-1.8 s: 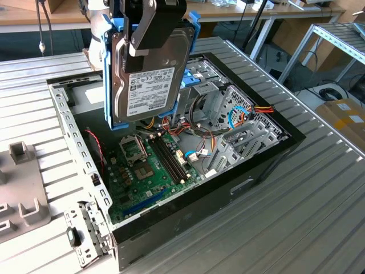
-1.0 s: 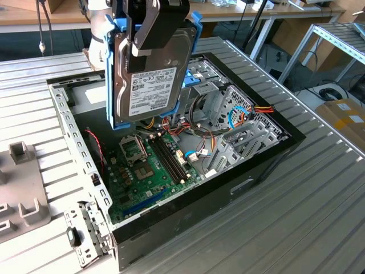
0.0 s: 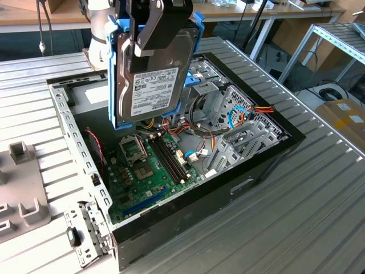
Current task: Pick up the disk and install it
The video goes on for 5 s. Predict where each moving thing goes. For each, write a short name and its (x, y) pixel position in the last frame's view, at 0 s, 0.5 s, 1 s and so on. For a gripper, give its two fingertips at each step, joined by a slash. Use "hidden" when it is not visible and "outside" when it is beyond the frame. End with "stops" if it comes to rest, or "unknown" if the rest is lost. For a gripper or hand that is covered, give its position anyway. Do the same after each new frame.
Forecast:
hard disk in blue caddy: (151, 73) (152, 73) (153, 73) (153, 73) (155, 73) (156, 73) (156, 73) (159, 73) (164, 74) stops
gripper: (132, 57)/(141, 71) (133, 57)/(142, 71) (134, 57)/(143, 71) (135, 57)/(144, 71) (136, 57)/(145, 71) (137, 57)/(147, 71) (138, 57)/(147, 71) (139, 57)/(148, 71) (146, 57)/(155, 71) (148, 57)/(158, 71) (149, 58)/(158, 71)

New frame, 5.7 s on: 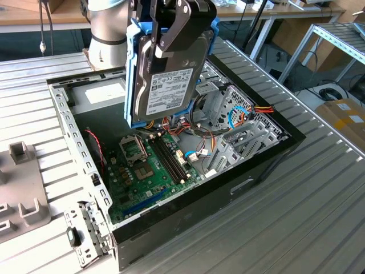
hard disk in blue caddy: (167, 74) (168, 74) (169, 74) (170, 74) (171, 74) (172, 75) (173, 75) (173, 75) (175, 77) (177, 79) (179, 82)
gripper: (150, 58)/(159, 71) (151, 58)/(160, 71) (151, 58)/(161, 71) (153, 58)/(162, 71) (154, 58)/(164, 72) (155, 59)/(164, 72) (155, 59)/(165, 73) (156, 60)/(166, 73) (157, 61)/(167, 75) (159, 63)/(169, 77) (162, 67)/(173, 81)

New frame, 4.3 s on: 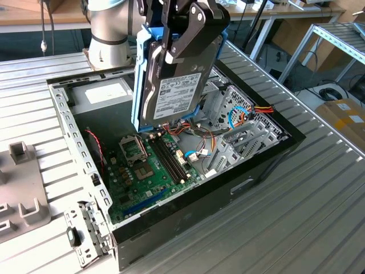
hard disk in blue caddy: (176, 78) (178, 81) (181, 84) (183, 86) (185, 87) (187, 88) (188, 89) (190, 90) (191, 91) (192, 92) (194, 93)
gripper: (158, 62)/(168, 76) (161, 66)/(171, 80) (164, 69)/(175, 83) (167, 70)/(177, 85) (168, 71)/(179, 86) (170, 73)/(181, 87) (171, 73)/(182, 88) (173, 74)/(184, 89) (174, 75)/(185, 90) (176, 76)/(187, 91) (177, 77)/(188, 92)

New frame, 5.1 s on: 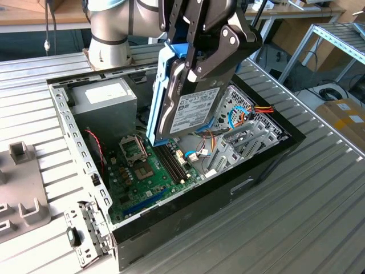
hard disk in blue caddy: (194, 93) (195, 94) (196, 95) (197, 96) (199, 97) (200, 98) (201, 99) (202, 100) (203, 100) stops
gripper: (177, 77)/(188, 92) (178, 78)/(190, 93) (180, 79)/(191, 94) (181, 80)/(192, 95) (182, 81)/(194, 96) (184, 82)/(195, 97) (185, 83)/(196, 98) (186, 84)/(197, 99) (187, 85)/(198, 100) stops

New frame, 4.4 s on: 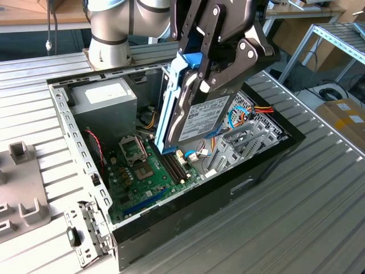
hard disk in blue caddy: (204, 101) (205, 102) (206, 103) (207, 104) (208, 105) (210, 107) (211, 108) (213, 110) (218, 109) (223, 108) (225, 108)
gripper: (187, 86)/(199, 101) (189, 87)/(200, 102) (190, 88)/(201, 103) (191, 88)/(203, 104) (192, 90)/(204, 105) (193, 91)/(205, 107) (195, 93)/(207, 108) (197, 94)/(209, 110) (203, 93)/(216, 109) (207, 92)/(220, 108) (211, 92)/(223, 107)

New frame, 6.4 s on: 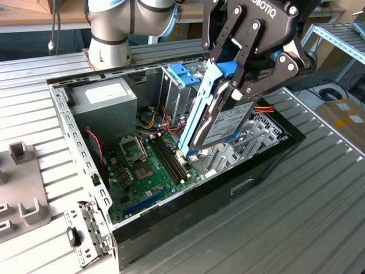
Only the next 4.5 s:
hard disk in blue caddy: (230, 107) (231, 107) (233, 107) (235, 107) (236, 106) (238, 106) (240, 106) (242, 106) (243, 106) (245, 106)
gripper: (214, 92)/(227, 106) (216, 91)/(228, 106) (218, 91)/(230, 106) (219, 91)/(232, 106) (221, 91)/(233, 105) (223, 91)/(235, 105) (225, 91)/(237, 105) (227, 90)/(239, 104) (229, 90)/(241, 104) (231, 90)/(243, 104)

